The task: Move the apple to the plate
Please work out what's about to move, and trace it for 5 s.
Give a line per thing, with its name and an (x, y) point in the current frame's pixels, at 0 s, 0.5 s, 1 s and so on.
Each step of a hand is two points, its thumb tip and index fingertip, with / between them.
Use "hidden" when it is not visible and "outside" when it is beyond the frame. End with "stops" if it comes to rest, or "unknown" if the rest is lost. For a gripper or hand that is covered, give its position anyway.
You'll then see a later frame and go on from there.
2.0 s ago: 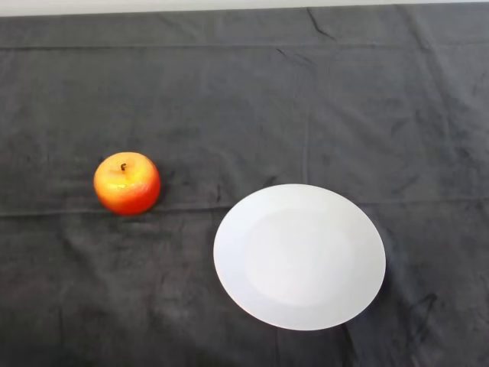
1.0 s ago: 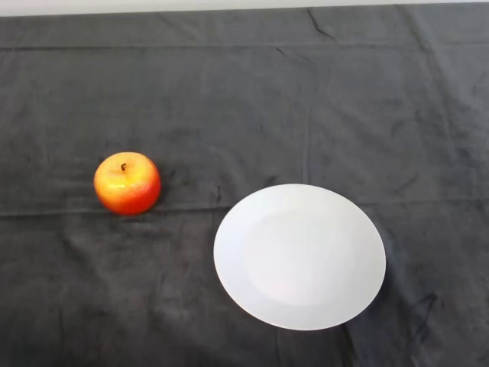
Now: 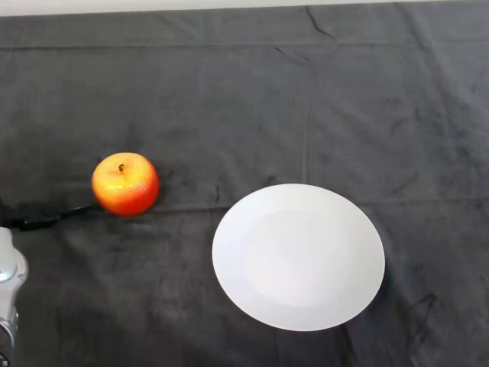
red and yellow apple: (127, 183) (127, 183) (127, 183) (127, 183) (134, 185) (134, 190) (135, 188) (129, 164) (169, 160) (210, 158) (267, 188)
black robot hand: (93, 206)/(0, 99) (128, 219)/(18, 91) (155, 217)/(67, 83) (175, 239)/(115, 99) (180, 232)/(160, 138) (171, 219)/(167, 154) (170, 219)/(168, 151) (157, 205)/(160, 123) (199, 196)/(203, 119) (241, 189)/(248, 116) (295, 222)/(313, 154)

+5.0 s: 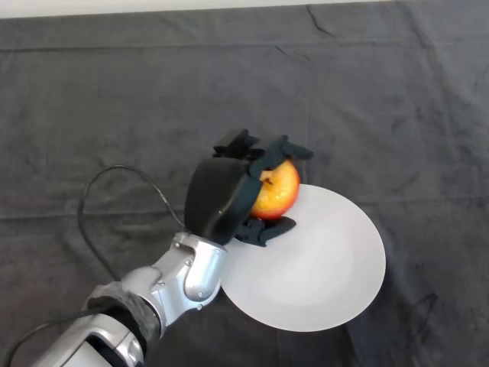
red and yellow apple: (267, 188) (297, 215) (313, 222) (312, 217) (312, 216) (308, 212) stops
black robot hand: (295, 222)/(313, 154) (321, 253)/(346, 186) (335, 263)/(364, 194) (338, 265)/(358, 134) (335, 264)/(357, 128) (306, 255)/(322, 115) (267, 248)/(274, 89) (226, 223)/(212, 65) (184, 199)/(150, 41) (122, 182)/(38, 28) (60, 171)/(0, 31)

